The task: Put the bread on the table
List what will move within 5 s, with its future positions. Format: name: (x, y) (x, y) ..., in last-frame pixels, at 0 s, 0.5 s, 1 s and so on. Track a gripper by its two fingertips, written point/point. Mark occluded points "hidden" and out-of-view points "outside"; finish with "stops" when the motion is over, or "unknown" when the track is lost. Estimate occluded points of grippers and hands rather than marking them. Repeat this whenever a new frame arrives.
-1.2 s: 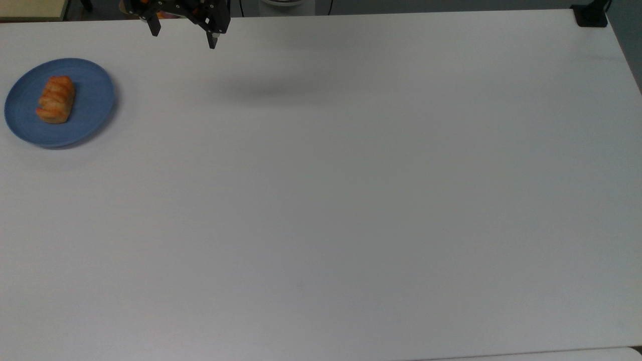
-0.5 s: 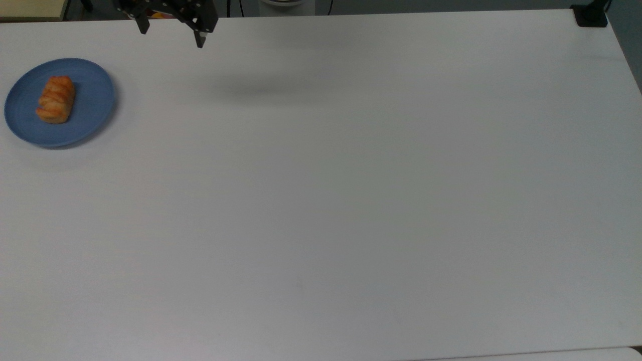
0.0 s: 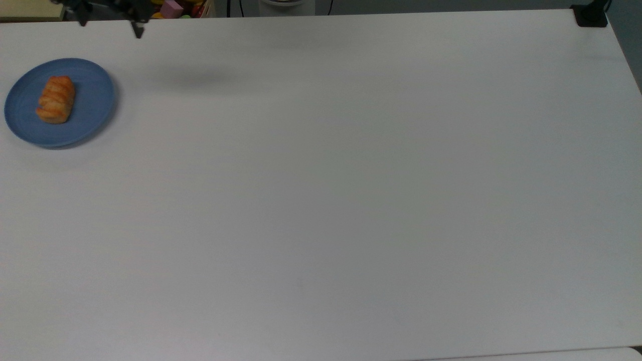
golden bread roll: (56, 99) (56, 99) (56, 99) (56, 99) (56, 99) (53, 94) (64, 70) (144, 38) (274, 37) (383, 62) (435, 95)
gripper: (87, 28)/(138, 40) (35, 76)/(81, 91) (27, 79)/(71, 91) (29, 89)/(72, 101) (52, 100)/(69, 104) (53, 99)/(62, 101) (62, 67)/(69, 68) (136, 37)/(143, 37) (278, 40)/(285, 40) (387, 60)/(392, 60) (432, 97)/(444, 97)

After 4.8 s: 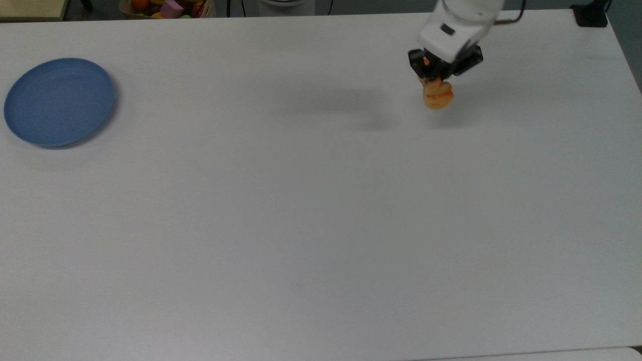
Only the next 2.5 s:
golden bread roll: (434, 84) (435, 110) (431, 109) stops
gripper: (427, 85)/(434, 85) (430, 110)/(443, 110) (420, 110)/(449, 111) (413, 112)/(450, 112) (419, 109)/(461, 110) (374, 80)/(422, 84)

